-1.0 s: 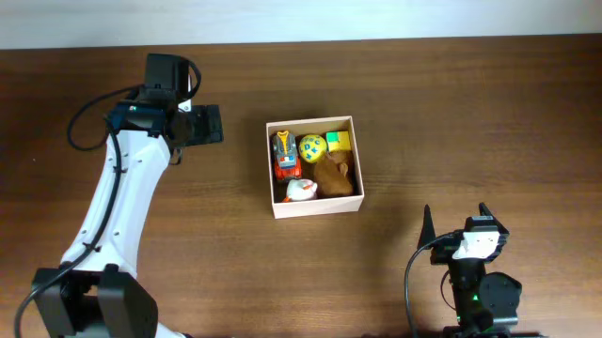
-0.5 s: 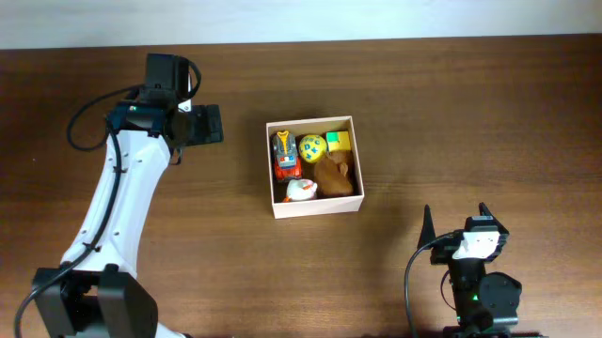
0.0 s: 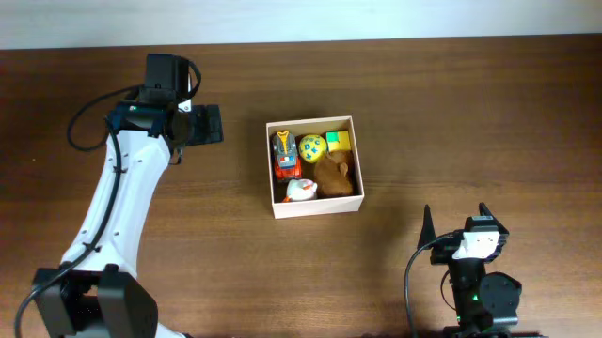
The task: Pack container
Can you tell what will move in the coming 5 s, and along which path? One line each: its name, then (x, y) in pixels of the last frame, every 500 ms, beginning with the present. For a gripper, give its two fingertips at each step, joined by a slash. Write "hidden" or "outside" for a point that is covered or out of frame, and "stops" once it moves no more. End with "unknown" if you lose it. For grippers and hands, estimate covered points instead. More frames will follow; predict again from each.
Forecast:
robot's left gripper: (164, 133)/(211, 127) (160, 129)/(209, 122) (77, 148)/(146, 135) (109, 209)/(165, 196) (133, 218)/(183, 207) (143, 225)/(190, 214) (146, 221)/(195, 215) stops

